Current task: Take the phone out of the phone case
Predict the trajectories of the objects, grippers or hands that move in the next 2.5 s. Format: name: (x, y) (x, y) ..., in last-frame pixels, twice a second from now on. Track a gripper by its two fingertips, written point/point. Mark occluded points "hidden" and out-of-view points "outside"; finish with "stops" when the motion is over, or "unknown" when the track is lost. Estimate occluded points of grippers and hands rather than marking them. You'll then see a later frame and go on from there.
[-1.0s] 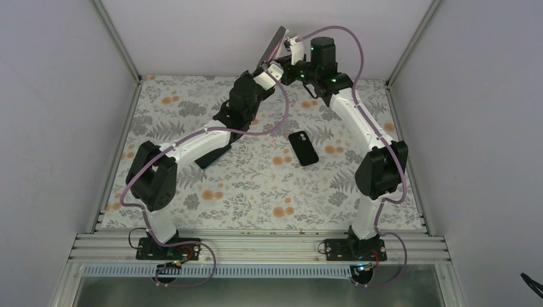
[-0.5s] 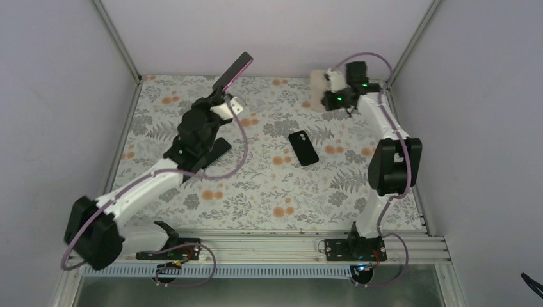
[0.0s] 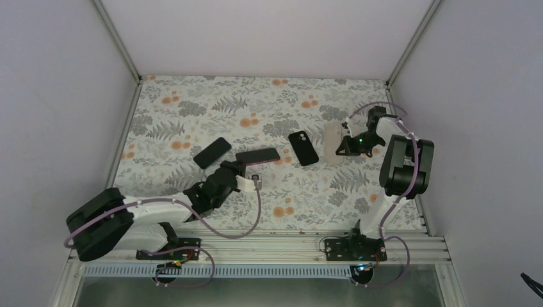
black phone with pink edge: (257, 156) (262, 174) (267, 181) (271, 185) stops
pale beige phone case: (333, 142) (341, 146) (342, 149) stops
robot's left gripper: (245, 159)/(245, 160) (251, 176)/(250, 178) (272, 178)/(263, 200) (280, 153)/(274, 182) (230, 84)/(242, 114) (120, 58)/(152, 71)
robot's right gripper: (338, 153)/(339, 154) (343, 158)/(347, 158) (346, 158)/(367, 158) (362, 138)/(388, 132) (355, 138)/(382, 134) (360, 132)/(389, 129)

